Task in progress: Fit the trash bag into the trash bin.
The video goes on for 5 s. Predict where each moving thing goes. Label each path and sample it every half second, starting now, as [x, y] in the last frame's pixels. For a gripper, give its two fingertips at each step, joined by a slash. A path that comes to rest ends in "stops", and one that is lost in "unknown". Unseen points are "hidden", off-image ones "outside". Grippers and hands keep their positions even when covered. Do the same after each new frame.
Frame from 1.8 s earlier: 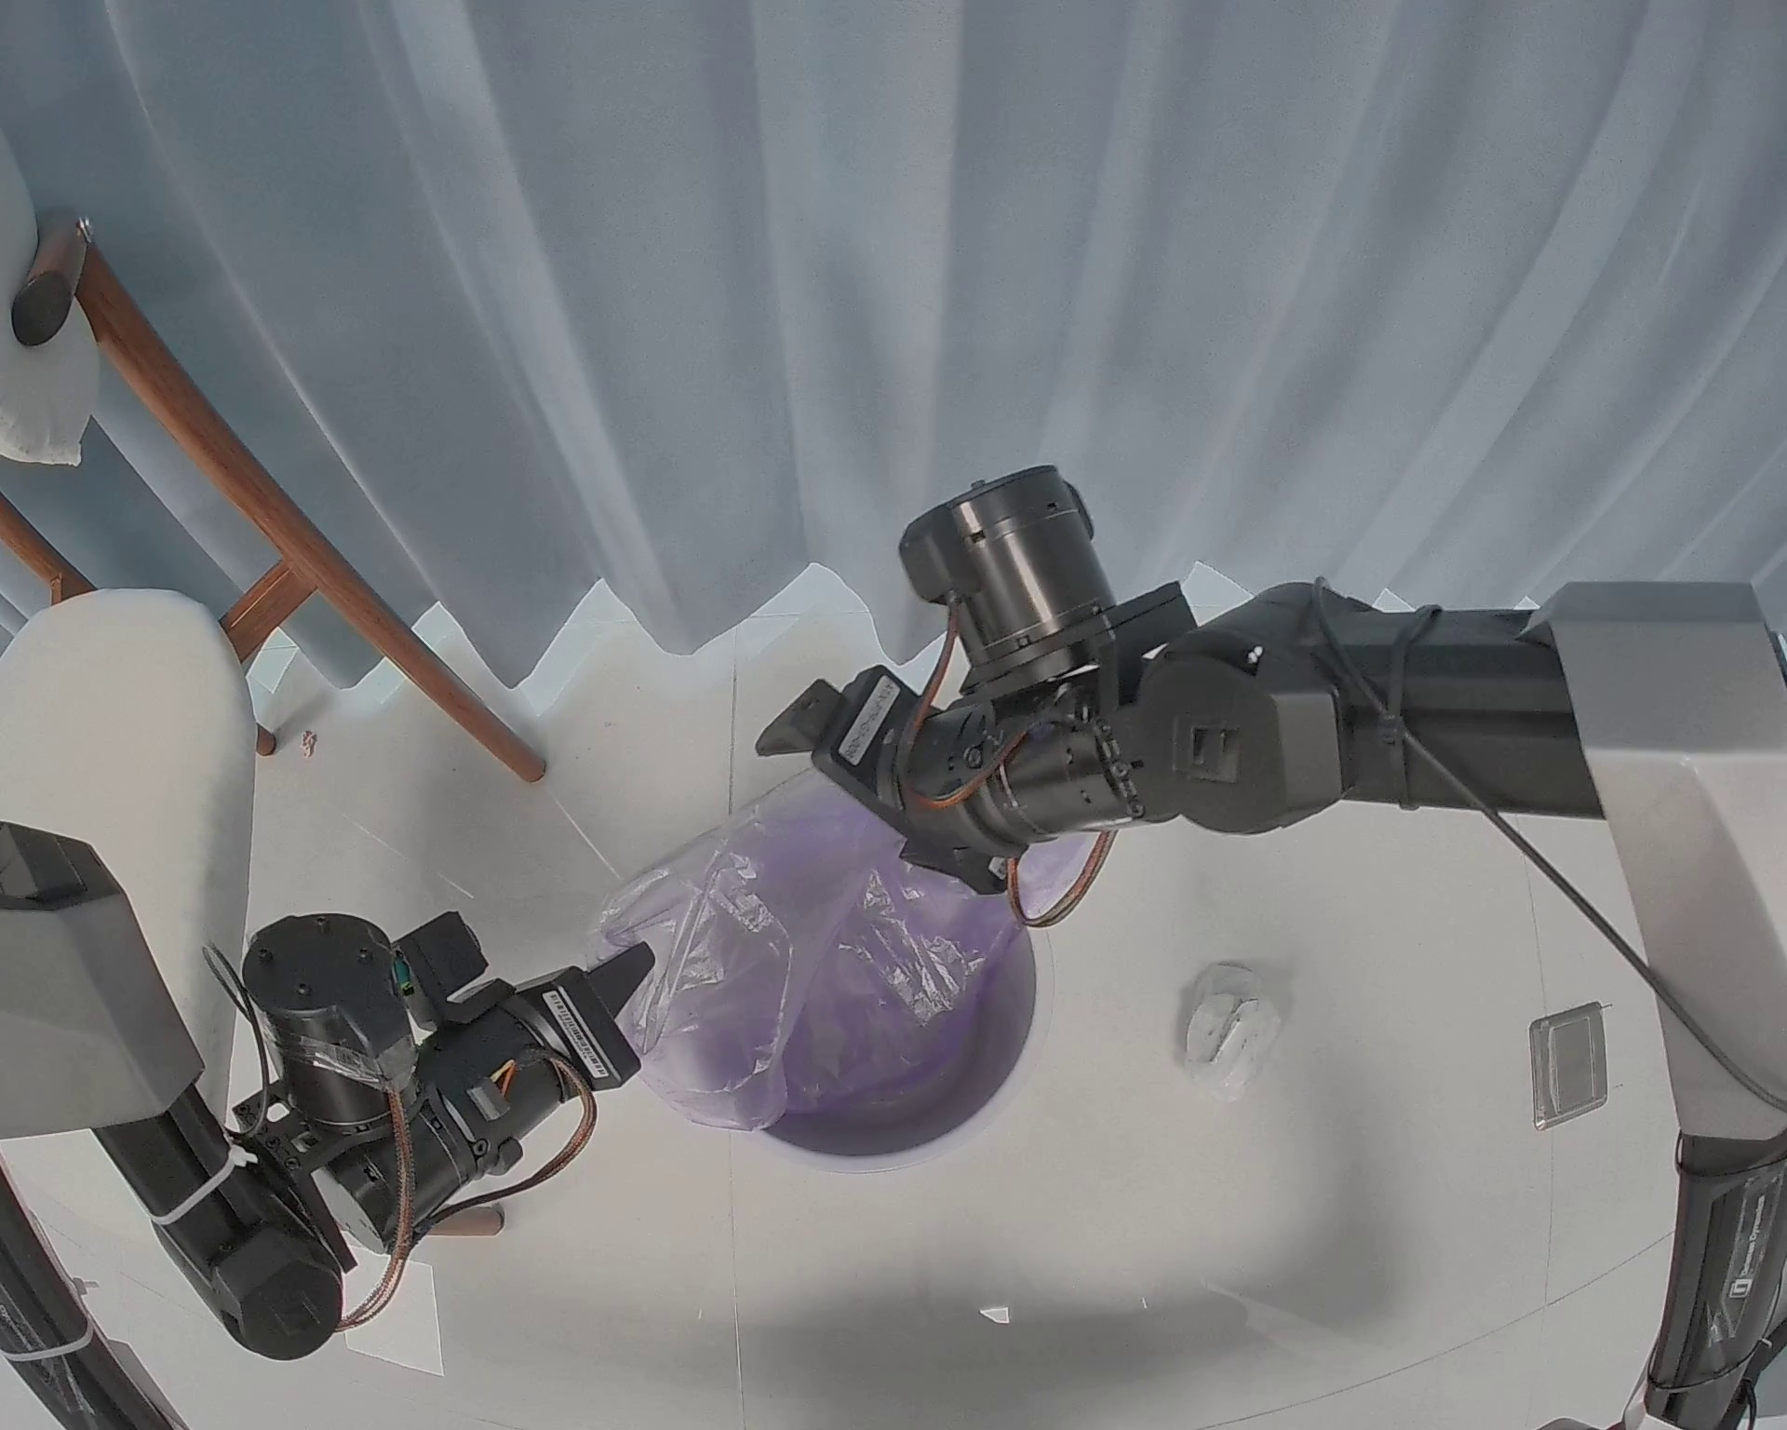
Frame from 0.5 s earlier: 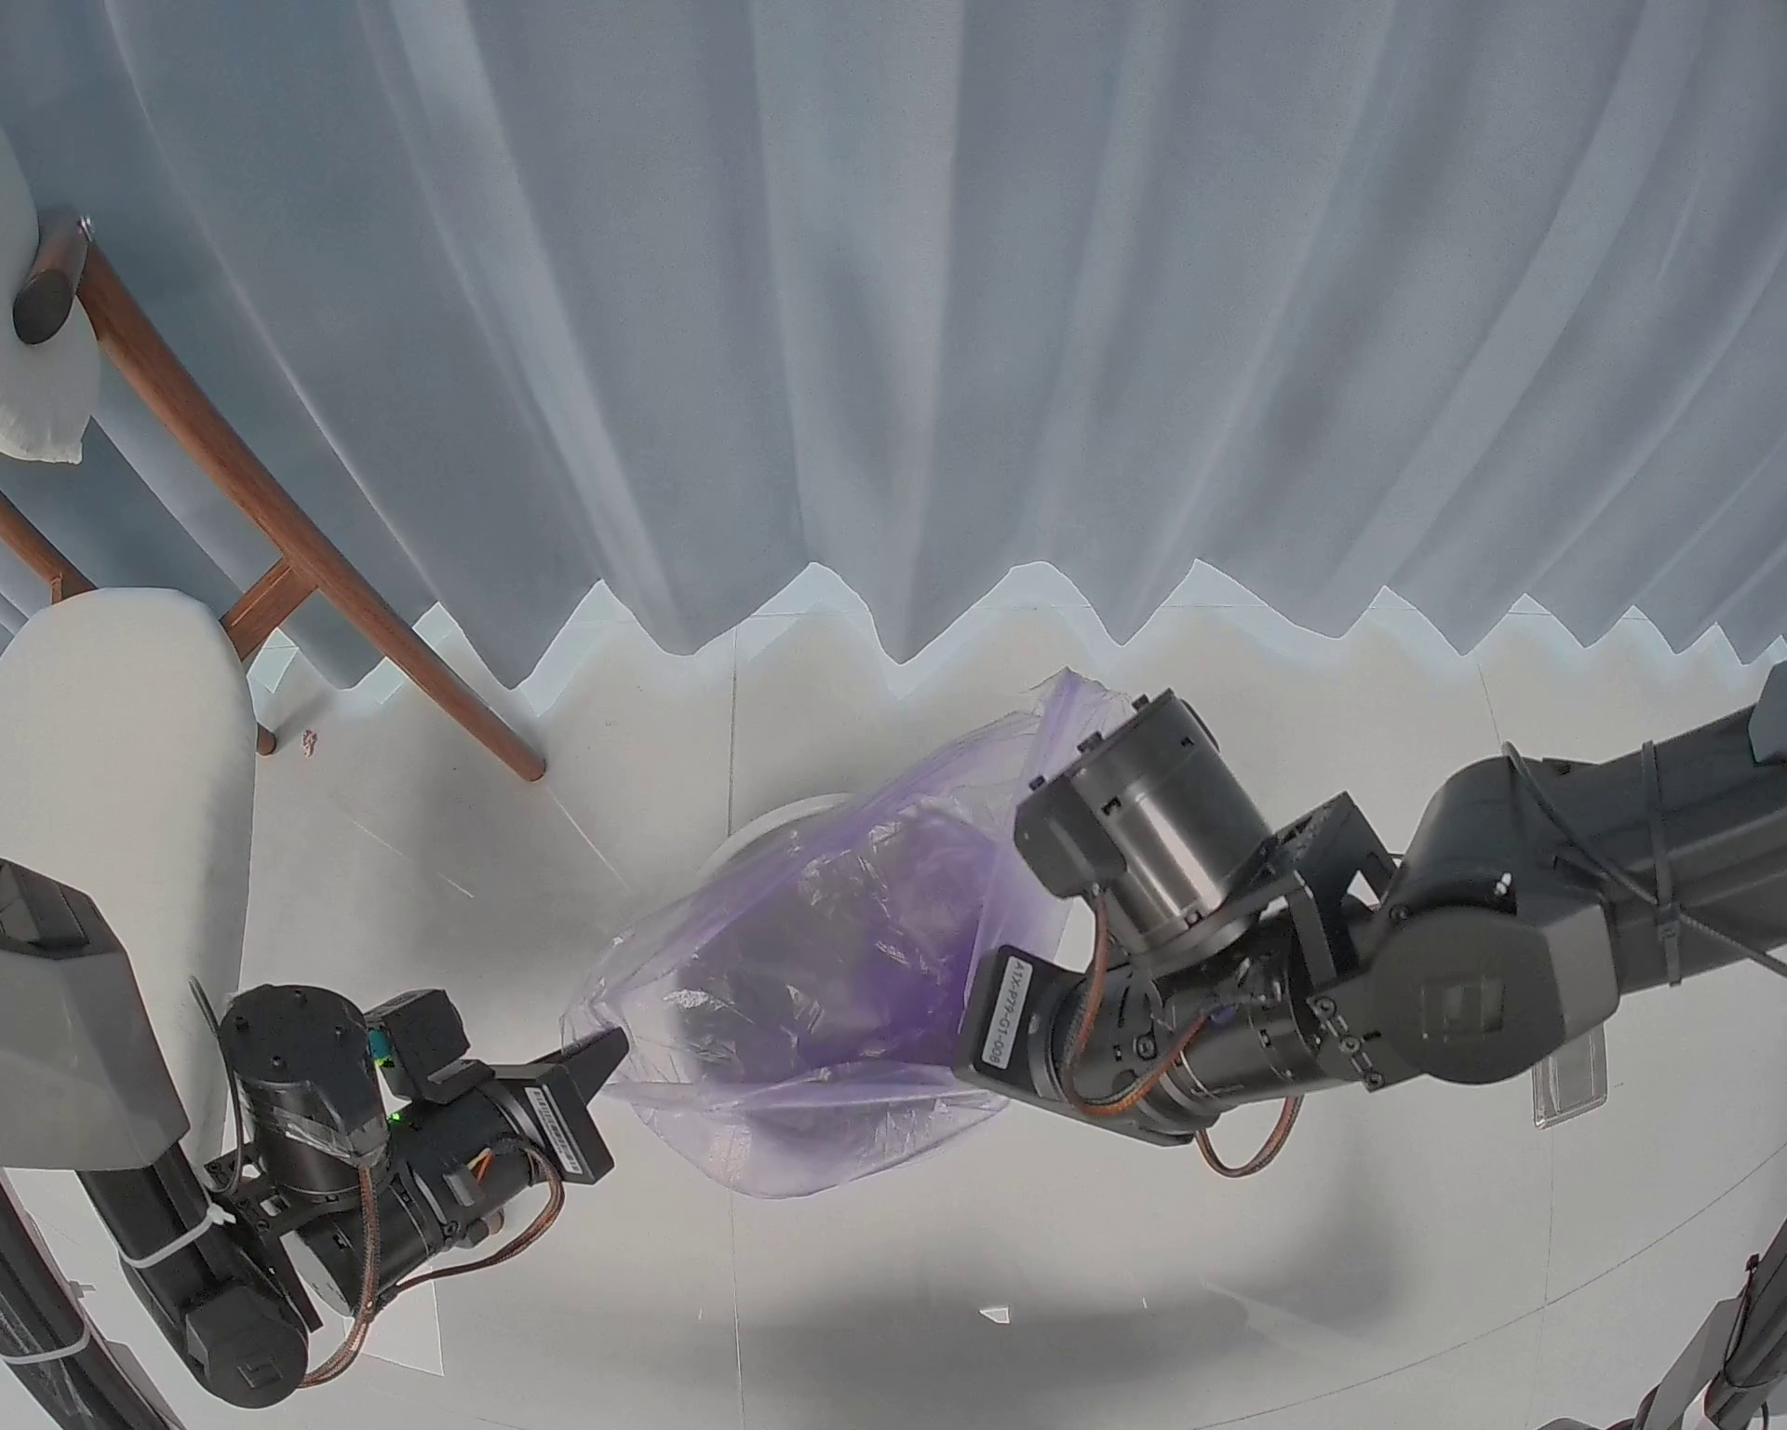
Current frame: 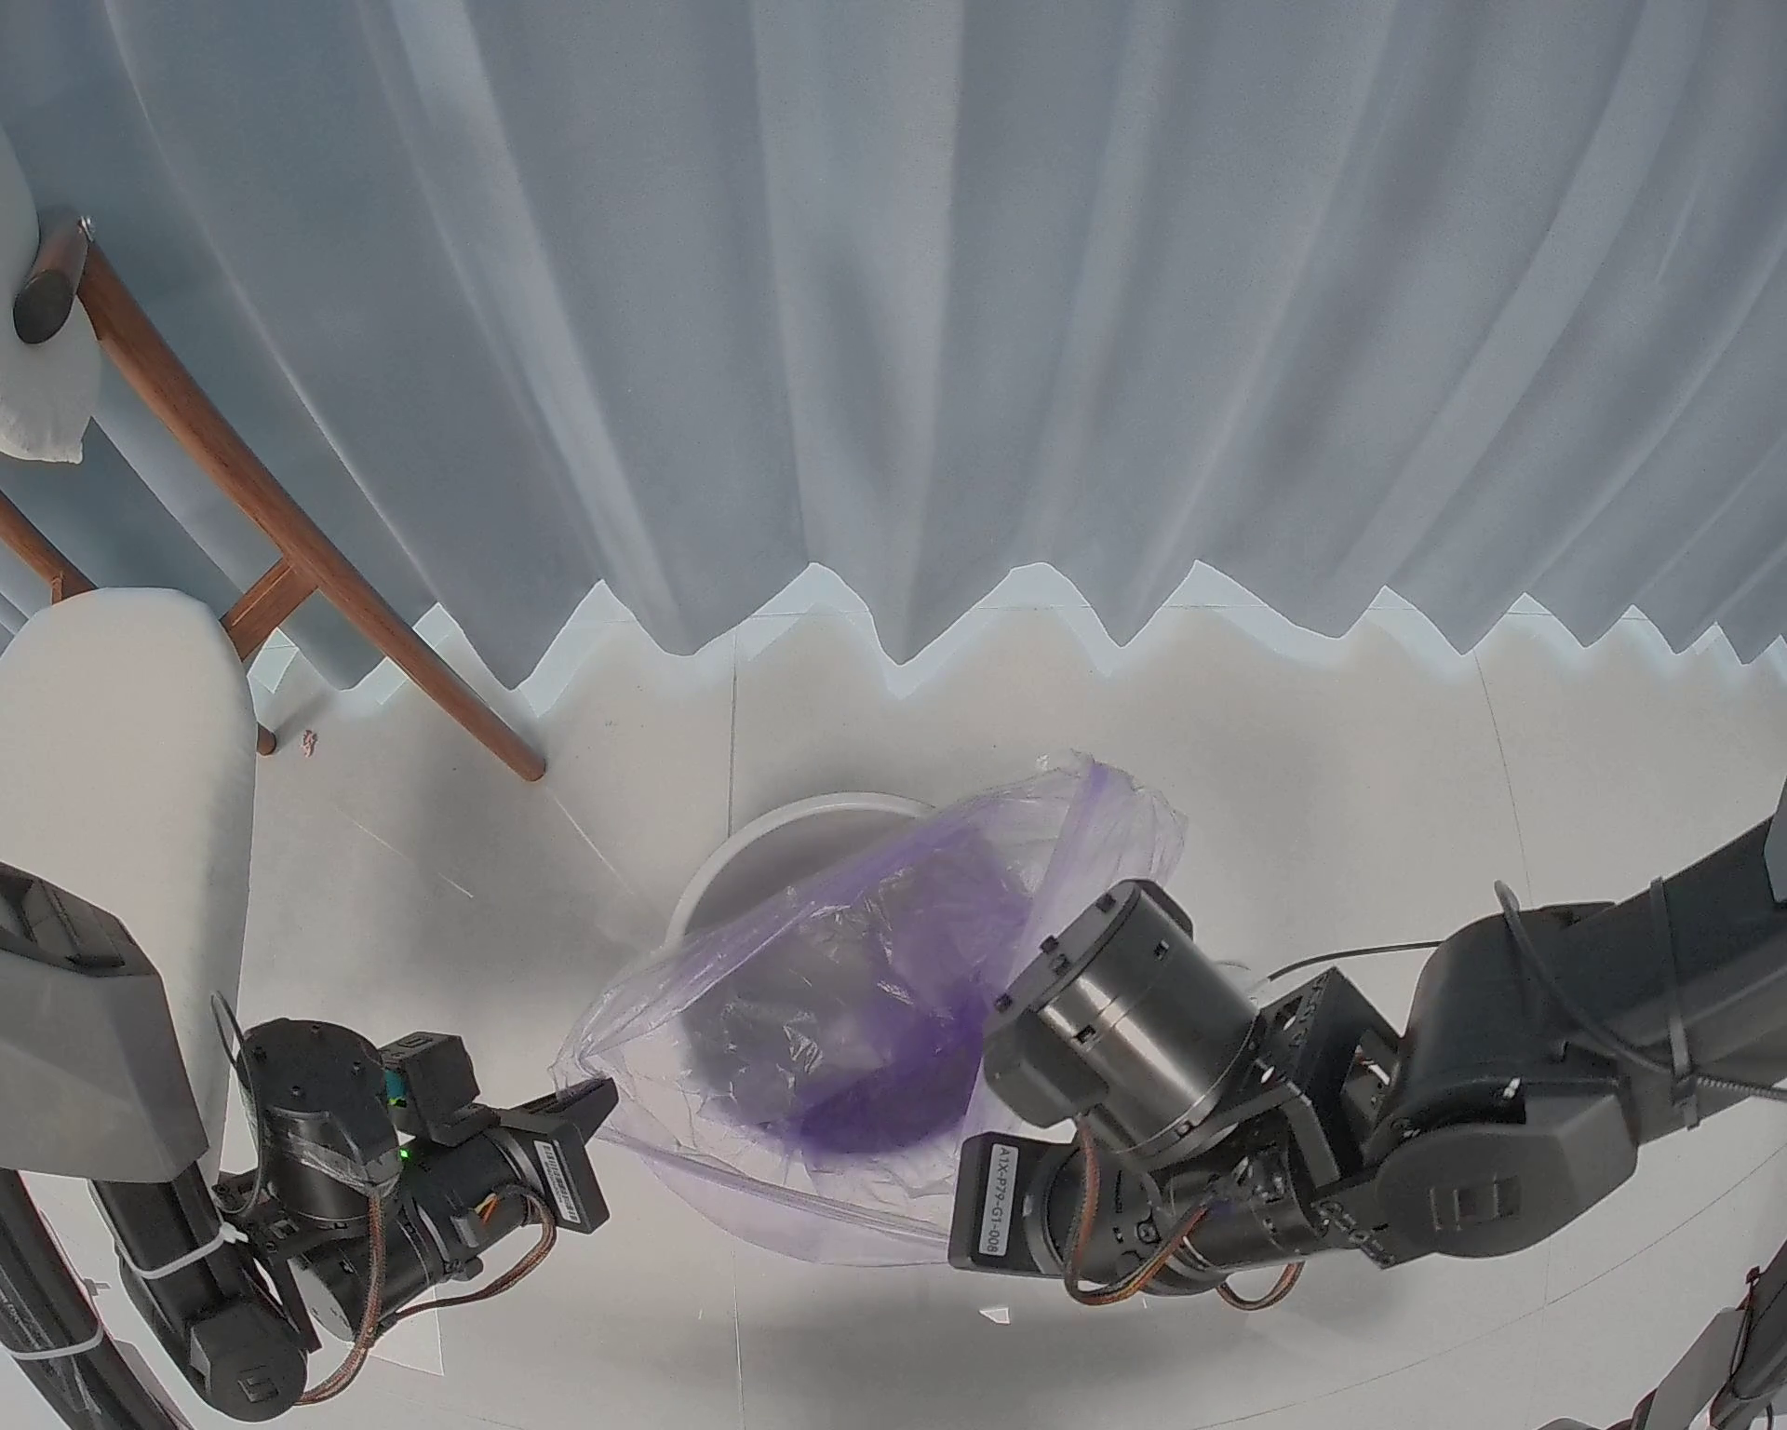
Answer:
purple trash bag: [880, 1022] [871, 1042] [862, 1026] [853, 1016] [856, 1020] [862, 1022] [864, 1031] [863, 1038] [869, 1025] [868, 979] [842, 932]
robot's left gripper: [602, 1089]/[608, 1090] [606, 1135]/[612, 1137] [608, 1124]/[615, 1126] [631, 1132]/[638, 1134] [651, 1155]/[658, 1158] [581, 1093]/[718, 1135] [651, 863]/[793, 899] [769, 861]/[894, 920] [822, 931]/[835, 938] [738, 883]/[745, 884] [622, 828]/[628, 825]
robot's right gripper: [985, 1233]/[995, 1234] [947, 1262]/[957, 1262] [865, 1214]/[1026, 1236] [888, 1033]/[1063, 1094] [942, 965]/[1085, 1005] [1053, 1008]/[1063, 1010] [1057, 1034]/[1067, 1036] [1024, 1052]/[1035, 1053] [1027, 1051]/[1038, 1052] [1087, 965]/[1097, 967] [1091, 812]/[1099, 815]

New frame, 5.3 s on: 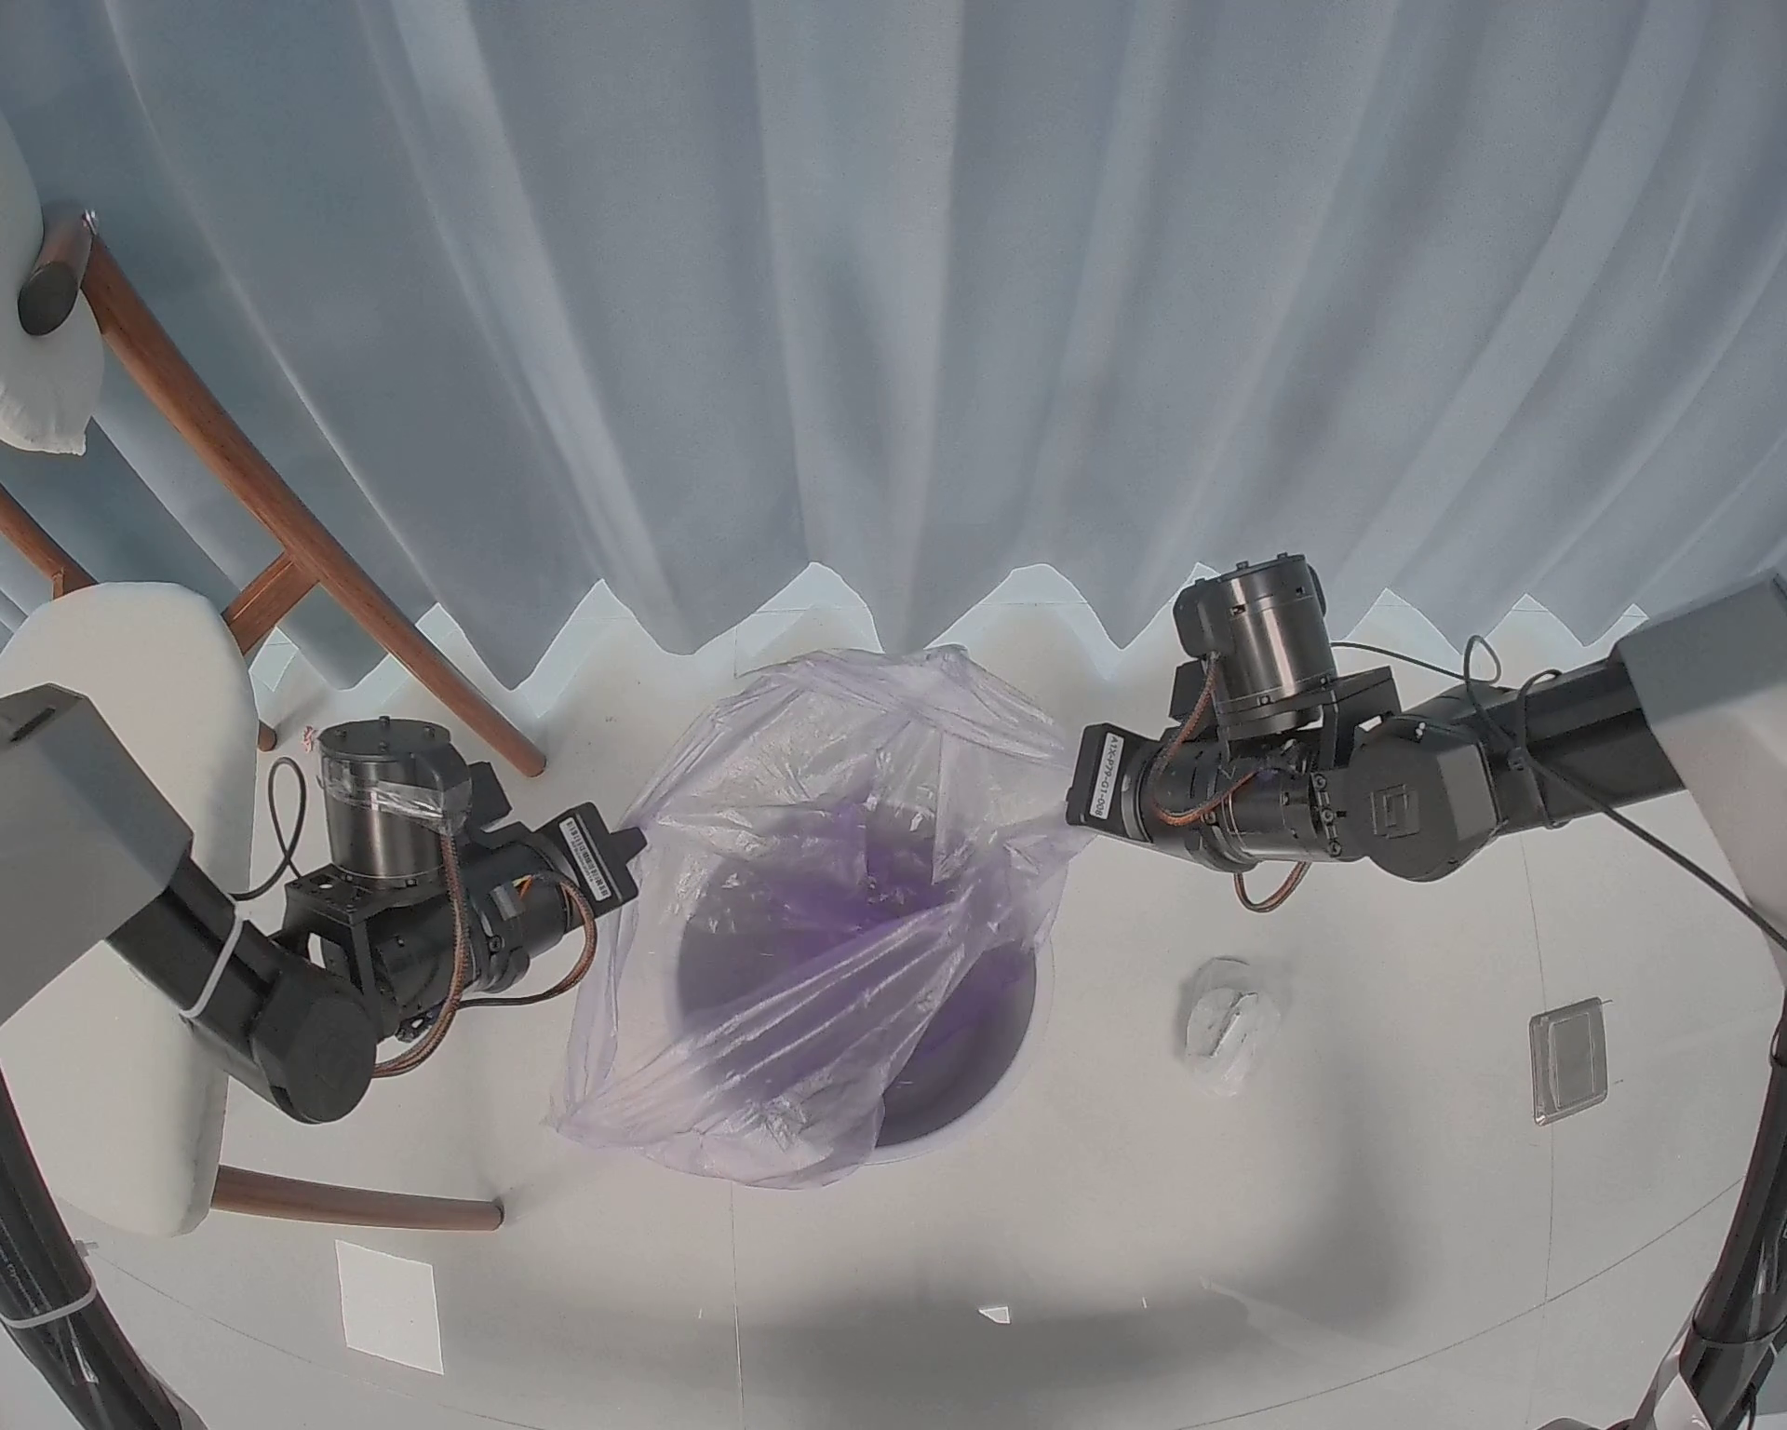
purple trash bag: [821, 919] [826, 922] [829, 927] [836, 951] [836, 966] [830, 980] [832, 987] [843, 982] [877, 996] [874, 1026] [873, 1040]
robot's left gripper: [636, 841]/[641, 839] [624, 839]/[628, 837] [635, 847]/[639, 844] [621, 910]/[626, 906] [615, 937]/[620, 934] [618, 982]/[623, 979] [623, 1034]/[628, 1031] [625, 1046]/[631, 1043] [640, 1095]/[647, 1094] [689, 1201]/[696, 1201] [682, 1177]/[689, 1178]
robot's right gripper: [1077, 805]/[1085, 807] [1074, 811]/[1082, 813] [1082, 807]/[1089, 811] [1107, 835]/[1114, 839] [1031, 756]/[1139, 859] [880, 818]/[1025, 894] [857, 866]/[926, 897] [1002, 896]/[1011, 900] [1156, 968]/[1164, 972] [1134, 1076]/[1160, 1086] [1116, 1031]/[1227, 1090]

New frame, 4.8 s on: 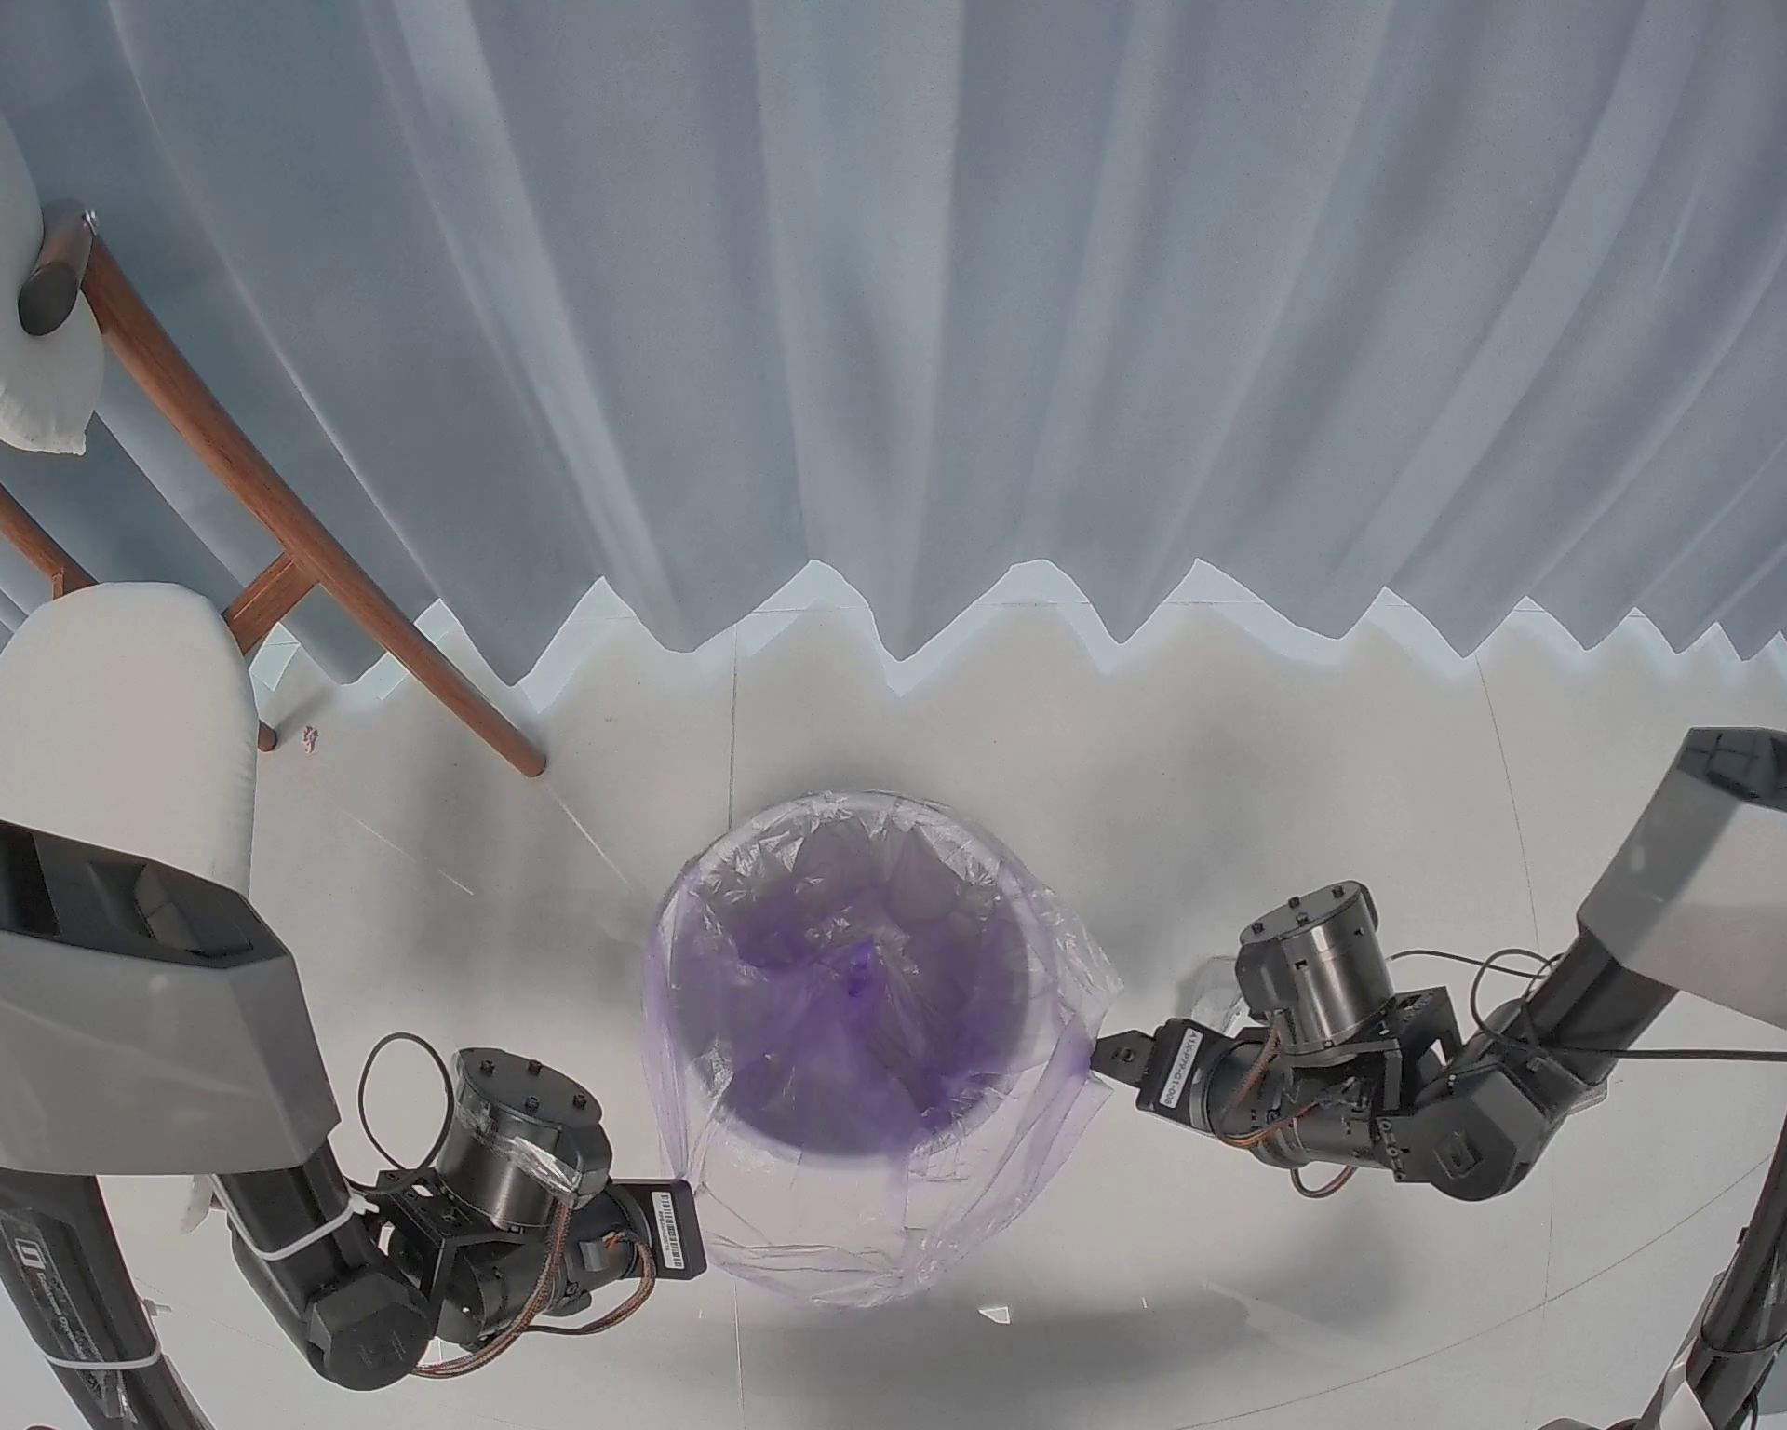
purple trash bag: [871, 1042] [877, 1036] [877, 1039] [882, 1042] [857, 1031] [765, 1014] [773, 1000] [805, 968] [842, 922] [864, 901] [868, 903]
round white trash bin: [852, 978] [852, 978] [852, 978] [852, 978] [818, 978] [720, 983] [737, 966] [805, 918] [854, 888] stops
robot's left gripper: [679, 1195]/[685, 1195] [683, 1168]/[690, 1169] [682, 1181]/[689, 1182] [688, 1157]/[695, 1158] [673, 1148]/[679, 1149] [600, 1136]/[606, 1136] [565, 1111]/[571, 1111] [550, 1112]/[556, 1112] [576, 1084]/[582, 1084] [637, 1068]/[643, 1067] [571, 1070]/[690, 1047]
robot's right gripper: [1087, 1056]/[1203, 1104] [1123, 992]/[1223, 1079] [993, 1114]/[1085, 1199] [1043, 1184]/[1051, 1188] [1050, 1210]/[1057, 1212] [998, 1177]/[1005, 1179] [982, 1187]/[989, 1189] [976, 1157]/[983, 1159] [968, 1063]/[974, 1066] [1010, 1023]/[1114, 1081] [1019, 1050]/[1138, 1096]

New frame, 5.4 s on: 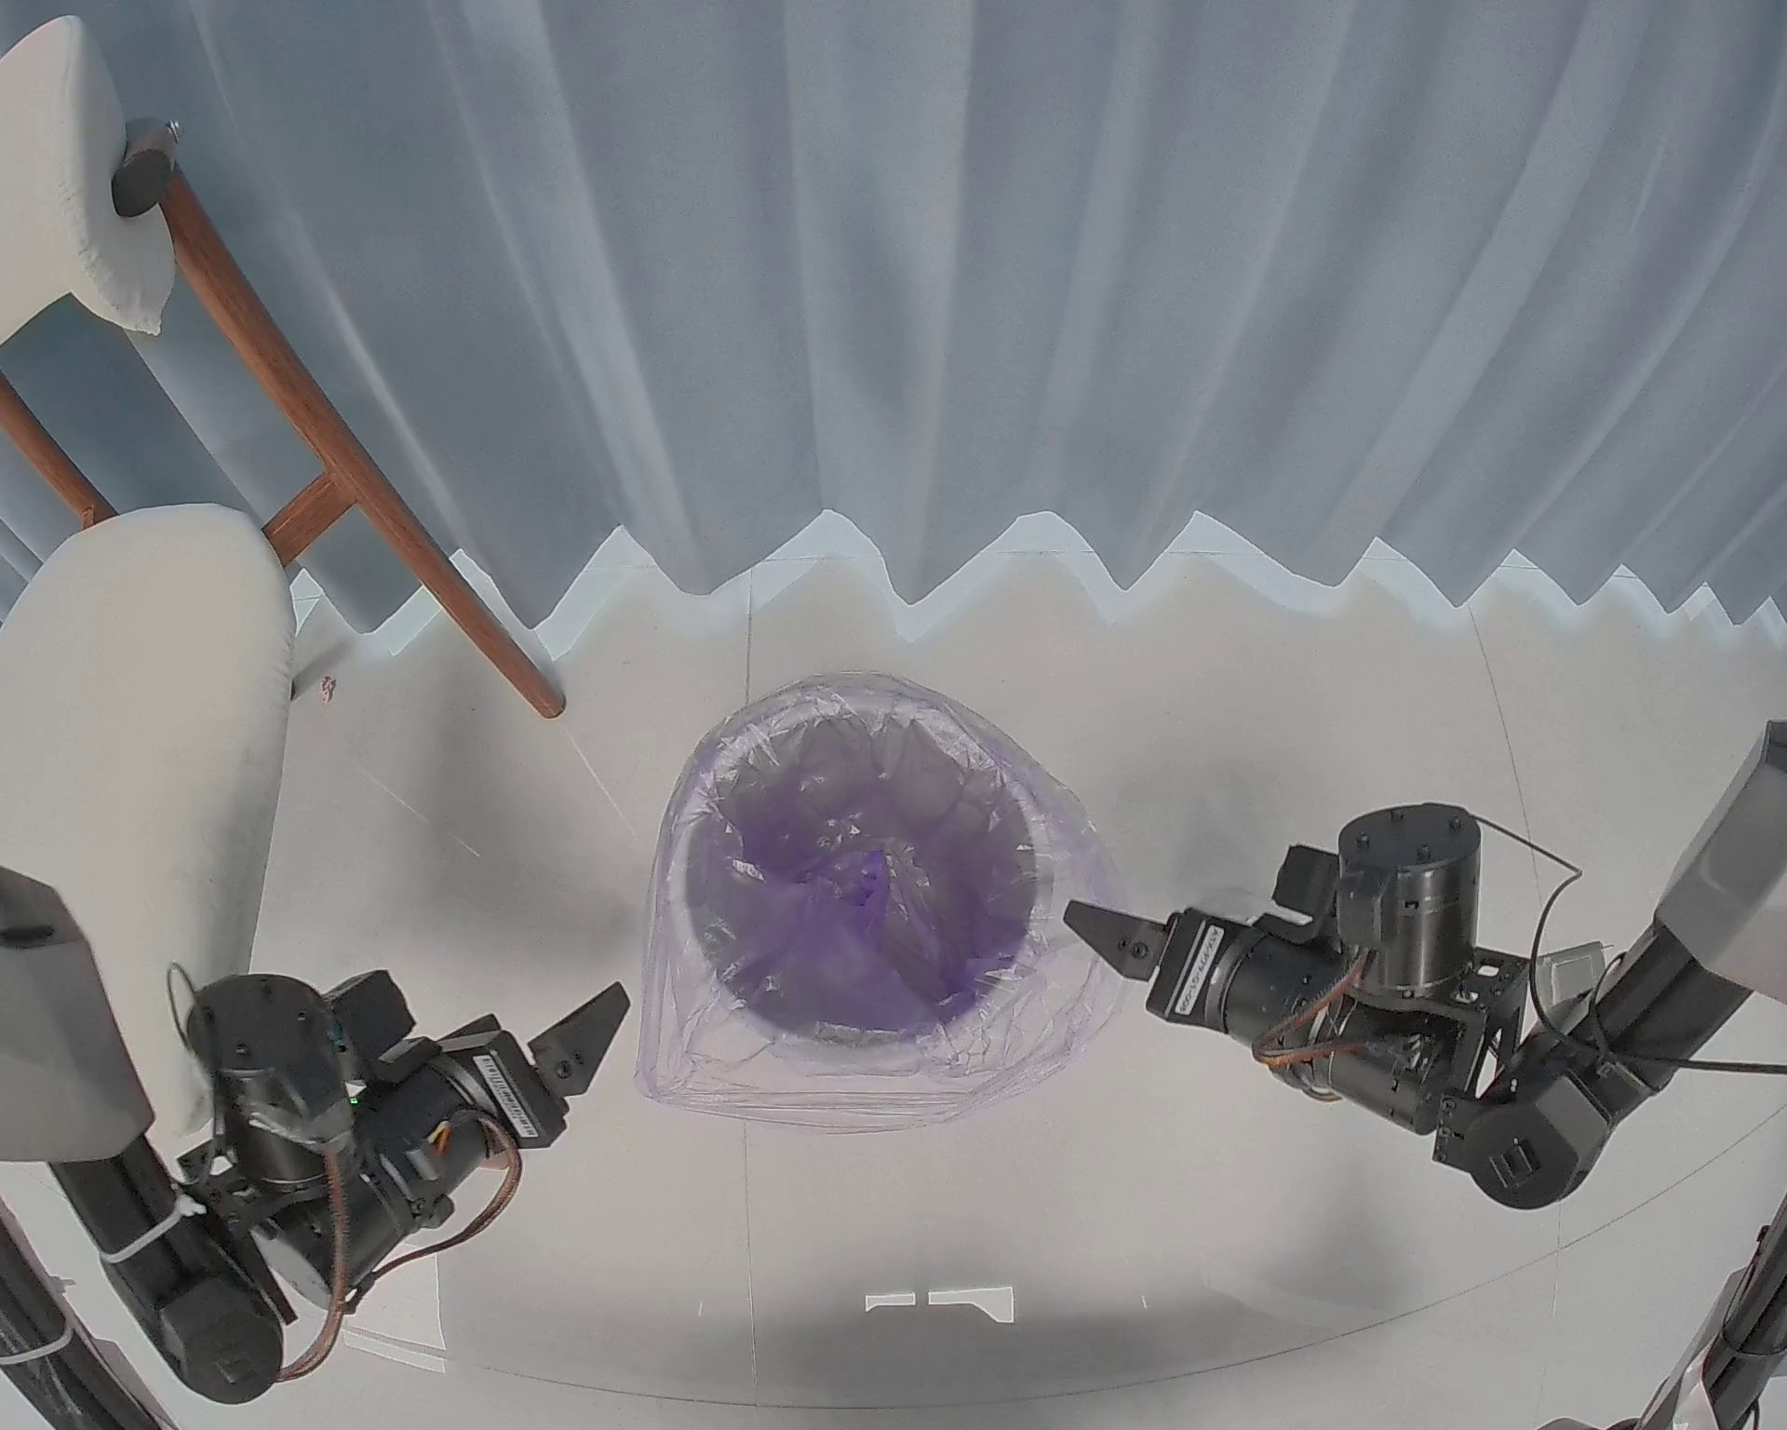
robot's left gripper: [498, 1023]/[619, 997] [396, 915]/[495, 874] [369, 892]/[462, 847] [371, 890]/[465, 848] [344, 906]/[436, 865] [317, 892]/[403, 845] [300, 893]/[384, 848] [326, 980]/[414, 933] [325, 997]/[413, 946] [316, 999]/[405, 944] [308, 1004]/[399, 947]
robot's right gripper: [1078, 916]/[1196, 946] [978, 827]/[1096, 820] [1066, 769]/[1072, 770] [1075, 727]/[1079, 732] [1067, 780]/[1071, 785] [1117, 672]/[1164, 791] [1210, 879]/[1299, 966] [1161, 1019]/[1268, 1044] [1073, 895]/[1178, 936] [1106, 899]/[1203, 944] [1097, 961]/[1192, 998]

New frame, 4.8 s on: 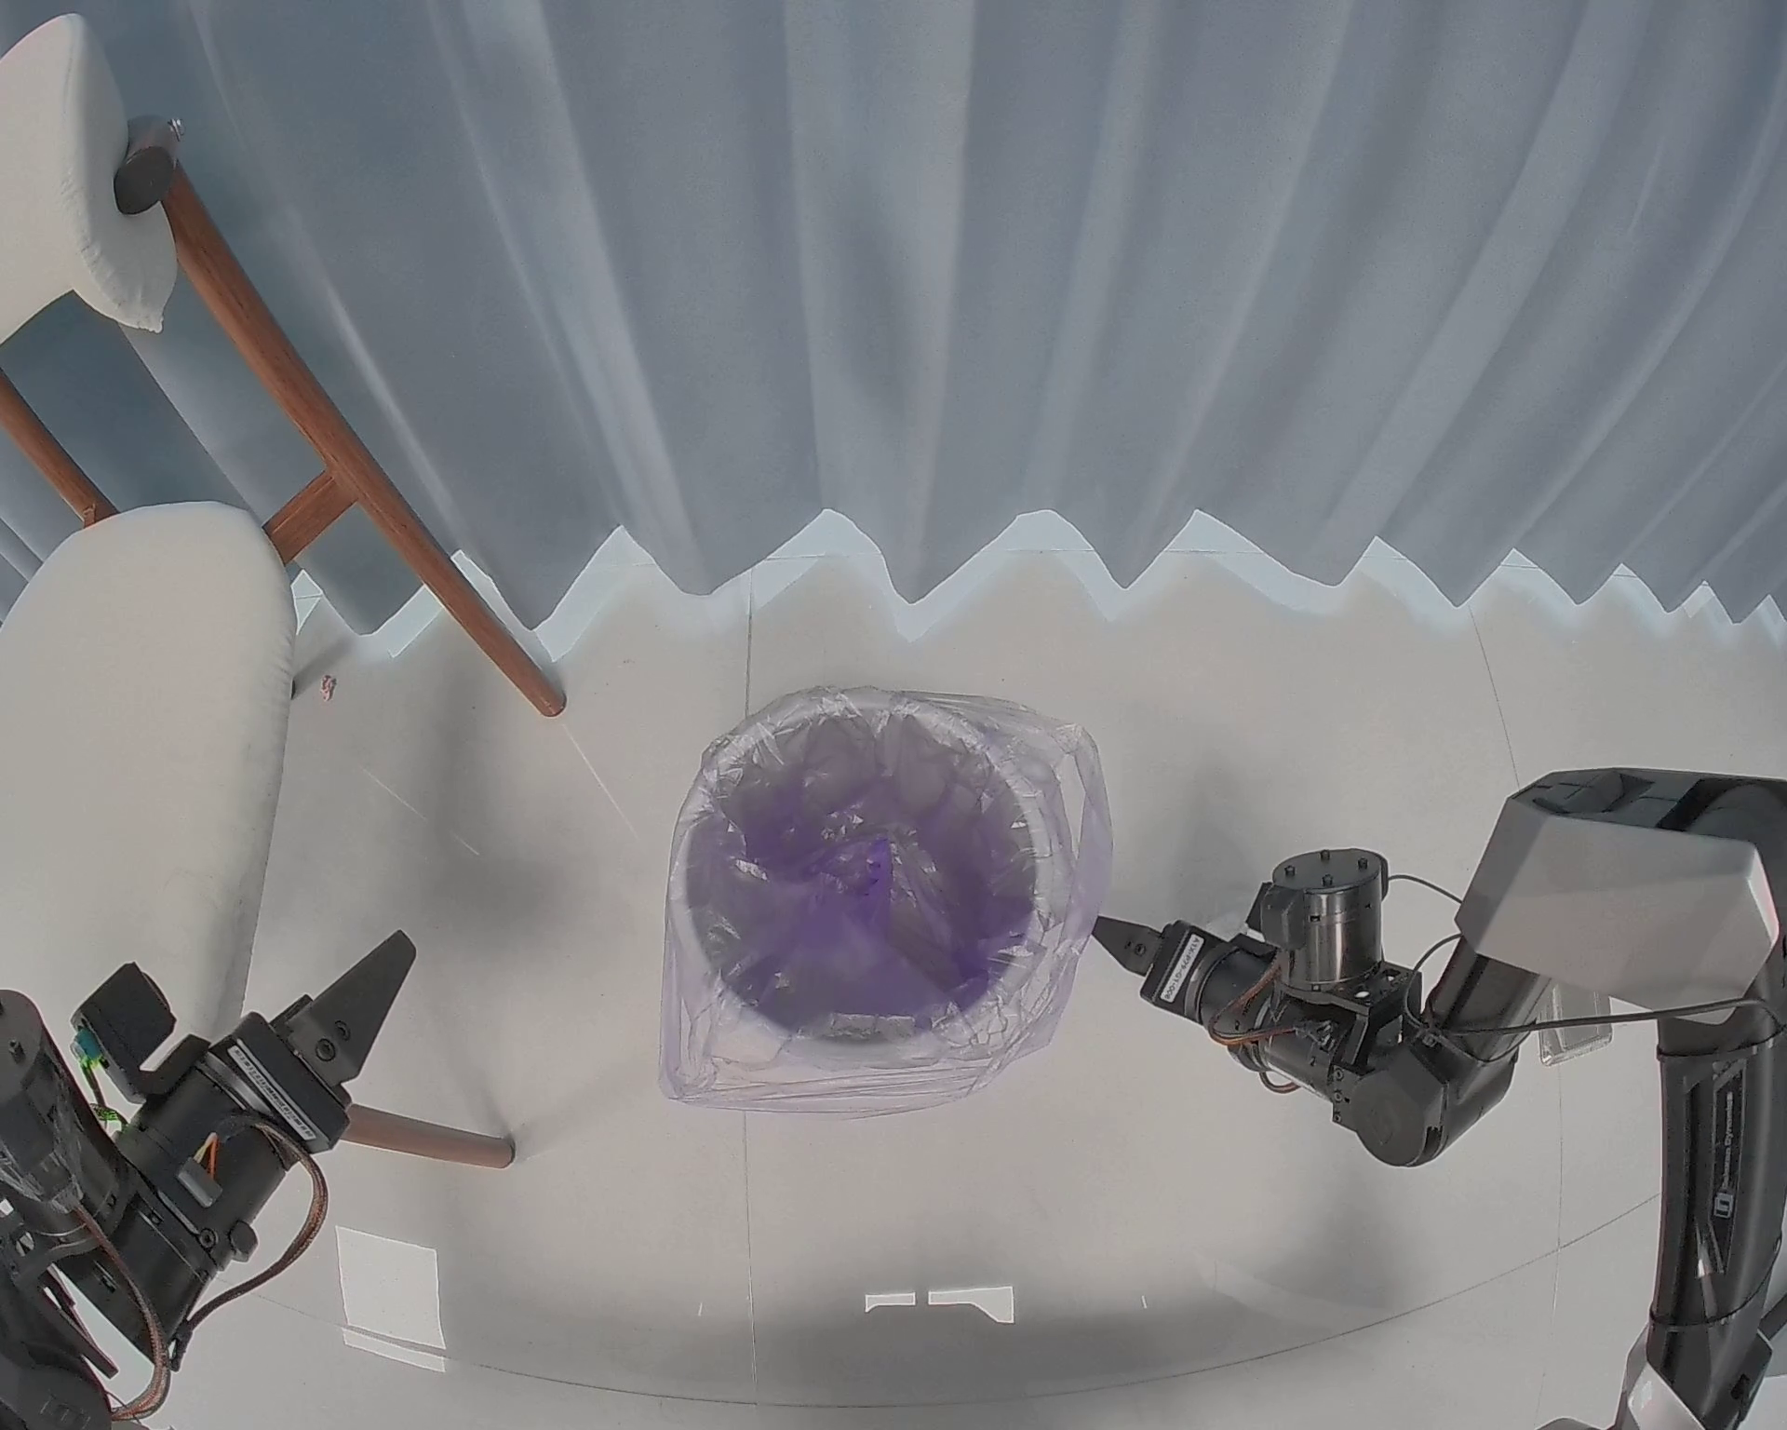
purple trash bag: [877, 902] [877, 902] [877, 902] [883, 902] [899, 902] [924, 913] stops
round white trash bin: [863, 877] [863, 877] [863, 877] [870, 878] [888, 880] [913, 897] stops
robot's left gripper: [313, 1003]/[404, 947] [299, 1004]/[389, 944] [299, 1011]/[390, 952] [300, 1015]/[393, 957] [296, 1019]/[388, 960] [292, 1028]/[386, 969] [290, 1027]/[383, 967] [287, 1026]/[380, 966] stops
robot's right gripper: [1102, 929]/[1196, 970] [1106, 1016]/[1204, 1049] [1156, 880]/[1241, 951] [1121, 848]/[1201, 925] [1053, 899]/[1139, 958] [1068, 838]/[1143, 904] [1082, 809]/[1149, 882] [1117, 836]/[1180, 908] [1101, 900]/[1186, 946] [1112, 848]/[1202, 899] [1151, 849]/[1227, 928]

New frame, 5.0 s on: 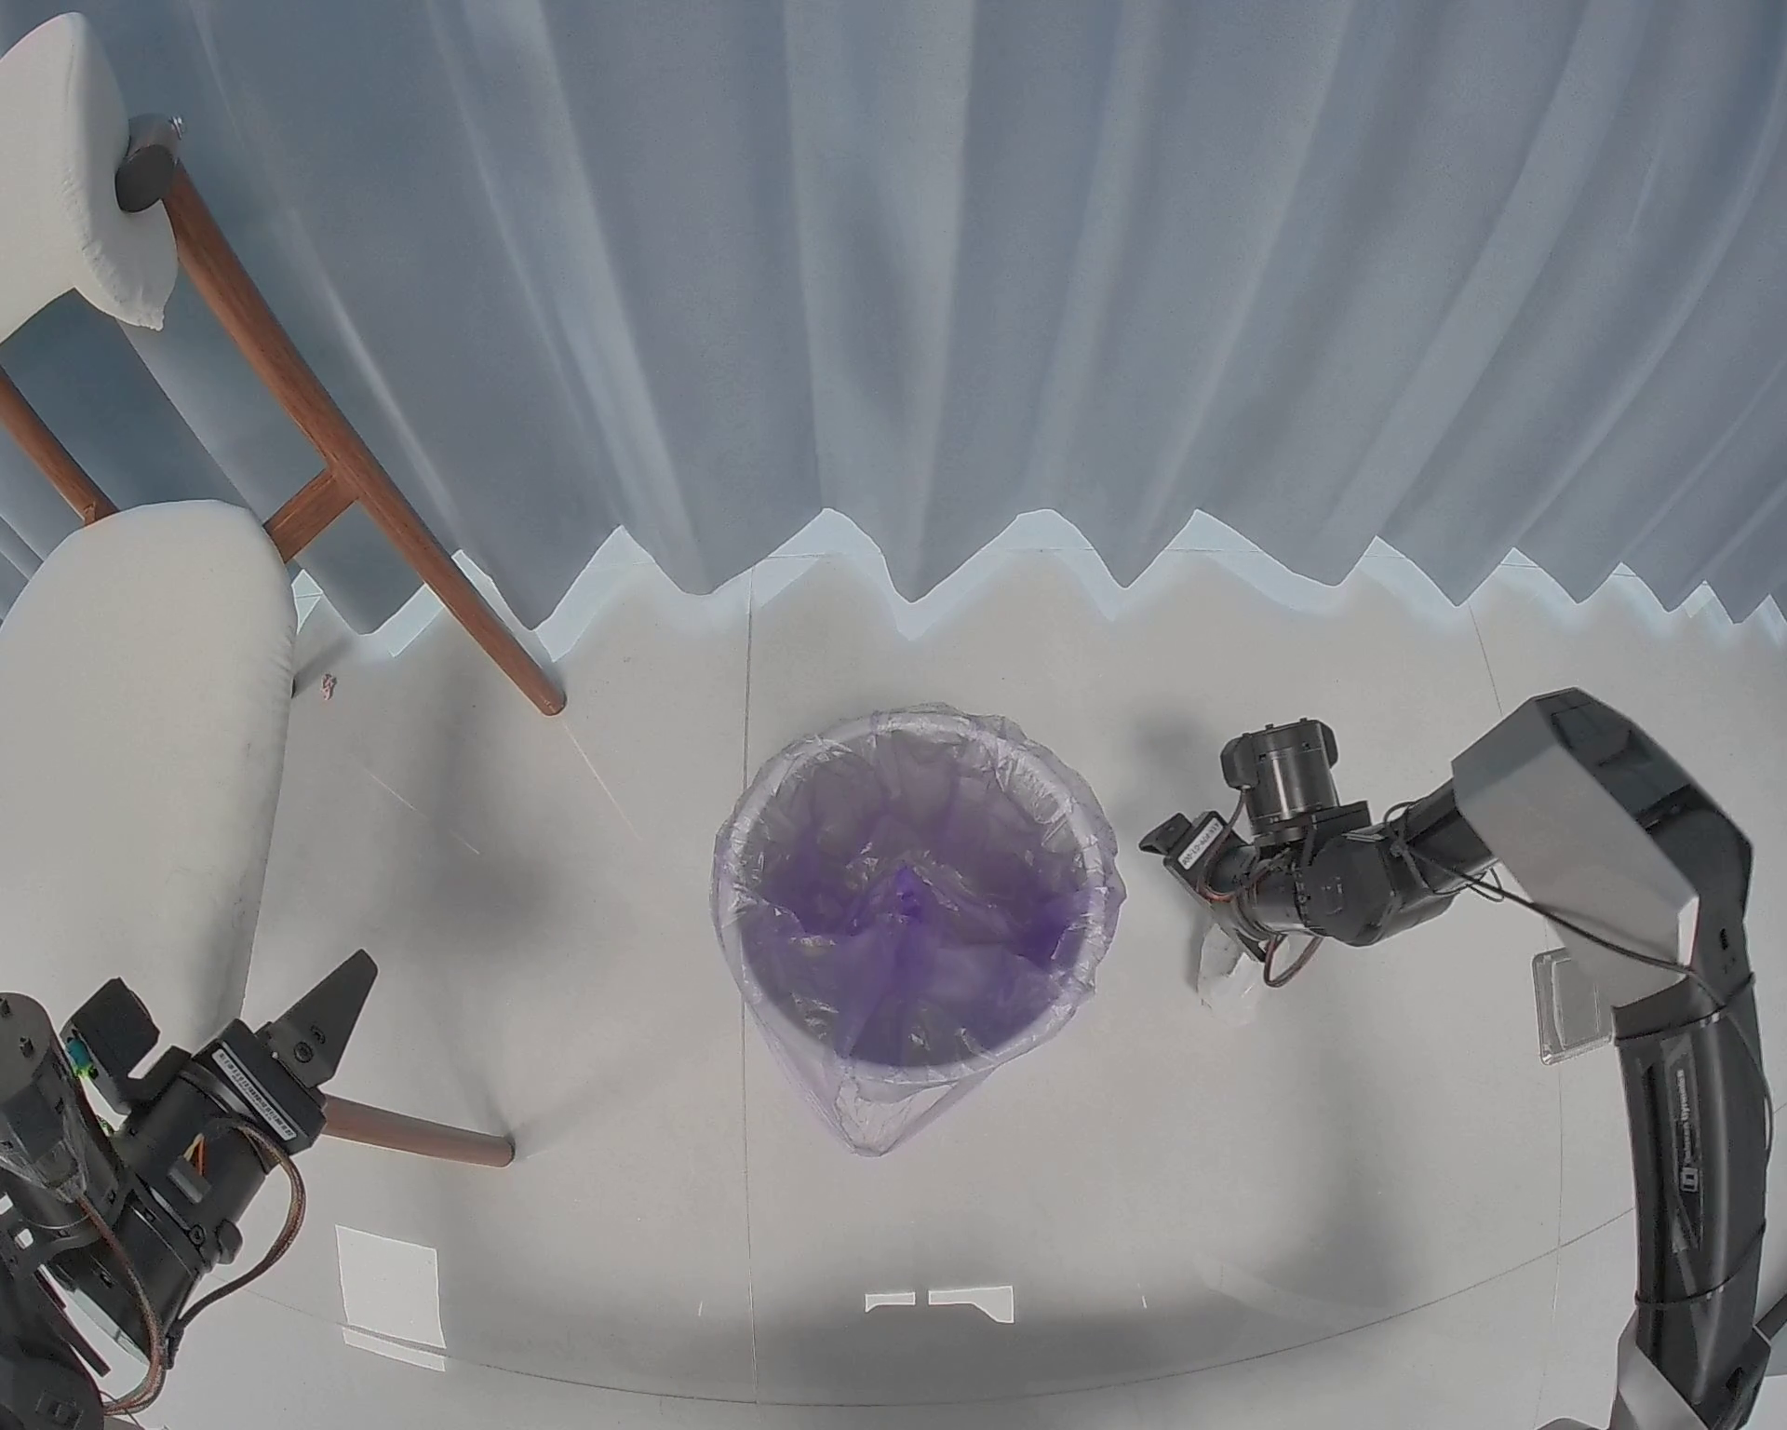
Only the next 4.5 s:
purple trash bag: [916, 913] [916, 913] [916, 913] [916, 913] [921, 903] [924, 891] [924, 891] [924, 891] [920, 883] [916, 877]
round white trash bin: [913, 897] [913, 897] [913, 897] [913, 897] [920, 886] [924, 874] stops
robot's left gripper: [276, 1029]/[366, 965] [444, 1132]/[536, 1105] [596, 1170]/[711, 1158] [672, 1092]/[784, 1086] [694, 1082]/[802, 1070] [699, 1065]/[800, 1039] [683, 1041]/[780, 1010] [722, 1099]/[827, 1083] [729, 1055]/[830, 1035] [700, 1011]/[793, 982]
robot's right gripper: [1151, 849]/[1227, 928] [1259, 847]/[1330, 958] [1344, 819]/[1396, 947] [1359, 801]/[1404, 933] [1350, 811]/[1397, 941] [1339, 802]/[1386, 931] stops

